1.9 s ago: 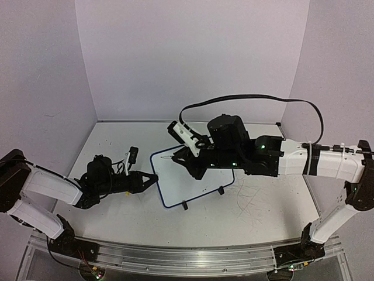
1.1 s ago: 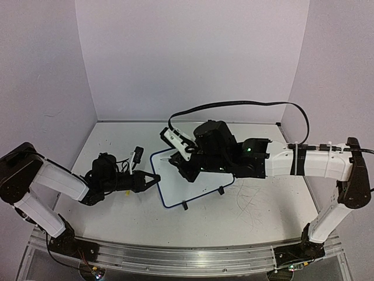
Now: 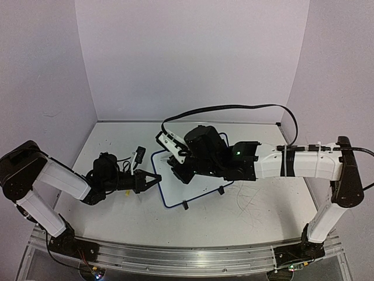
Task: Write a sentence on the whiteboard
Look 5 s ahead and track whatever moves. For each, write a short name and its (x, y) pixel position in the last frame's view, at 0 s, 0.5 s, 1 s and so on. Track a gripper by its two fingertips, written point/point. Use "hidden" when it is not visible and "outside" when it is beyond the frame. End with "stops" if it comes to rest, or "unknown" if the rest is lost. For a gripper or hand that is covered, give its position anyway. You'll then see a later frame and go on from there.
robot's right gripper: (169, 162)/(170, 161) (168, 162)/(168, 161) (168, 161)/(169, 160) (168, 162)/(169, 160) (168, 161)/(169, 160) (168, 162)/(169, 161) (169, 168)/(170, 167) (170, 176)/(171, 175) (171, 165)/(172, 164) (172, 160)/(173, 158) (173, 160)/(174, 159)

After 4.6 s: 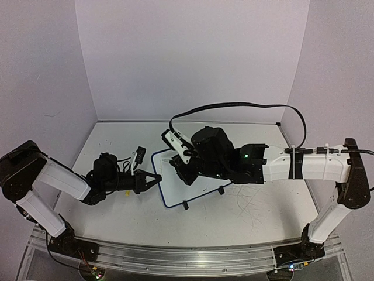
white marker with yellow ink: (173, 160) (174, 159) (175, 158) (175, 158) (176, 160) (175, 162) (173, 167) (172, 169) (176, 170) (180, 172) (181, 167)
robot's right gripper: (172, 162)/(173, 161) (172, 160)/(173, 159) (172, 162)/(173, 161) (173, 162)/(174, 161) (174, 163)/(175, 162) (174, 166)/(175, 165) (171, 171)/(172, 170) (171, 172)/(172, 171) (173, 173)/(174, 172) (179, 175)/(180, 175) (185, 153)/(186, 152)

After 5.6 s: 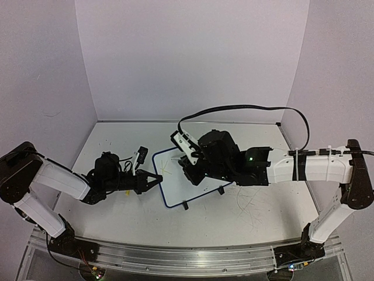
white marker with yellow ink: (182, 159) (182, 159) (180, 159) (179, 157) (180, 155) (181, 154) (181, 159) (179, 159) (180, 160) (181, 163) (182, 169)
robot's right gripper: (181, 162)/(181, 161) (181, 161)/(181, 160) (179, 162)/(180, 161) (178, 161)/(179, 160) (178, 161)/(179, 160) (180, 156)/(181, 155) (179, 163)/(180, 162) (179, 163)/(180, 162) (179, 164)/(180, 163) (180, 166)/(181, 165) (181, 174)/(182, 173)

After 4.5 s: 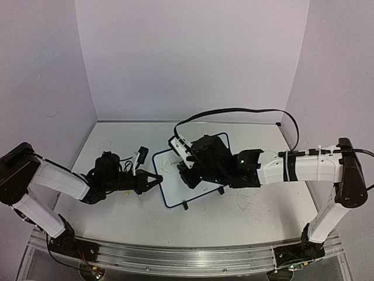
robot's right gripper: (180, 166)/(181, 165) (181, 174)/(182, 173) (181, 163)/(182, 162) (181, 162)/(183, 161) (181, 161)/(182, 160) (181, 161)/(182, 160) (182, 165)/(183, 164) (183, 173)/(184, 172) (183, 173)/(184, 172) (183, 166)/(184, 165) (183, 160)/(184, 159)

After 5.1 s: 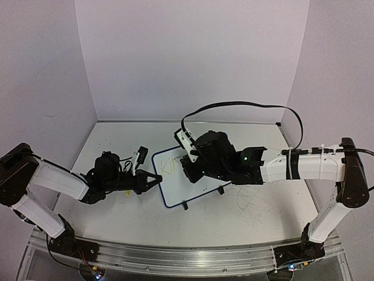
white marker with yellow ink: (183, 157) (186, 162) (189, 167) (192, 163) (195, 156) (194, 157) (192, 157) (190, 160) (190, 164) (192, 162) (193, 152)
robot's right gripper: (183, 160)/(184, 159) (185, 163)/(187, 162) (188, 171)/(189, 170) (191, 164)/(192, 164) (194, 158)/(195, 158) (194, 160)/(195, 160) (191, 160)/(192, 159) (188, 164)/(189, 164) (189, 171)/(190, 170) (192, 167)/(193, 166) (192, 154)/(193, 153)

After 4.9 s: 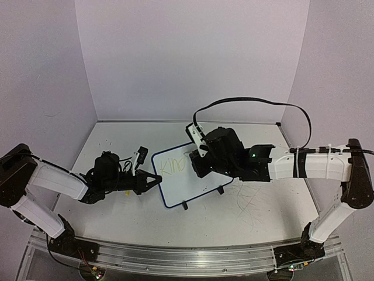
white marker with yellow ink: (193, 152) (192, 152) (194, 157) (198, 164) (199, 154) (200, 158) (201, 157) (198, 155) (196, 155) (197, 161) (198, 166)
robot's right gripper: (192, 155)/(193, 154) (191, 151)/(192, 151) (192, 160)/(193, 159) (197, 168)/(198, 167) (199, 151)/(200, 150) (198, 160)/(199, 159) (200, 159)/(201, 159) (196, 158)/(197, 157) (195, 157)/(196, 157) (197, 167)/(198, 166) (197, 168)/(198, 168)

